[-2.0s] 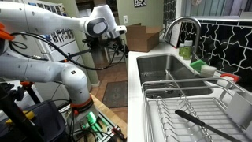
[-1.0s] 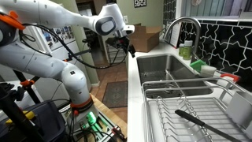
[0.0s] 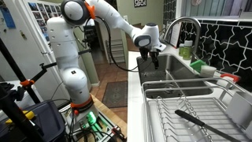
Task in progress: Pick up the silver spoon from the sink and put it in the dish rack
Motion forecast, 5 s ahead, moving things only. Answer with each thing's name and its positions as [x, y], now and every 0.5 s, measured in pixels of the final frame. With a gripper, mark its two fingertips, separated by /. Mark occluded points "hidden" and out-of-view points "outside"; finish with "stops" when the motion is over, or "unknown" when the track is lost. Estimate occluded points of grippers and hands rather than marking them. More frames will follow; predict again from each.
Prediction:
gripper: [156, 69]/[154, 63] [159, 70]/[157, 64] [160, 73]/[156, 67] [163, 78]/[156, 73] [163, 80]/[157, 75] [163, 81]/[157, 77] [163, 83]/[158, 78] [163, 83]/[159, 79] [164, 83]/[159, 79] [164, 82]/[160, 80] [164, 82]/[161, 80]

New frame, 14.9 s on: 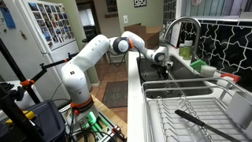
silver spoon: [164, 86] [164, 86] [164, 86] [164, 86] [164, 86] [164, 86] [164, 86] [163, 86] [162, 85] [161, 85] [161, 82]
gripper: [165, 82]/[160, 78] [165, 82]/[161, 79] [164, 82]/[161, 80] [164, 80]/[163, 80] [163, 80]/[163, 80] [164, 82]/[162, 80] [165, 81]/[160, 78] [163, 81]/[161, 79] [162, 80]/[162, 80] [163, 78]/[163, 78] [165, 75]/[165, 75]

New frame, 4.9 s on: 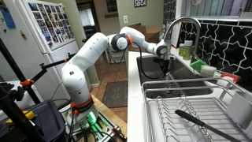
silver spoon: [161, 82] [160, 83] [159, 85] [156, 82] [154, 80] [153, 78] [152, 77] [152, 77] [154, 76] [158, 73] [164, 67]
gripper: [165, 76]/[164, 75] [164, 79]/[164, 79] [161, 82]/[161, 82] [158, 79]/[158, 79] [157, 76]/[157, 76] [158, 72]/[158, 72] [157, 73]/[156, 73] [156, 73]/[156, 73] [159, 71]/[159, 72] [163, 67]/[163, 67] [169, 59]/[169, 60]

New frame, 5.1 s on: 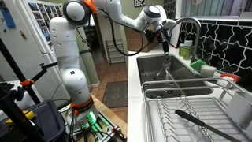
silver spoon: [165, 66] [165, 66] [175, 58] [185, 50] [195, 42] [213, 42] [241, 51] [249, 70] [250, 84] [250, 91] hidden
gripper: [169, 59]/[169, 59] [169, 58]/[169, 58] [182, 38]/[182, 38] [195, 29]/[196, 30] [198, 28]/[198, 29] [220, 20]/[220, 21] outside outside outside outside outside

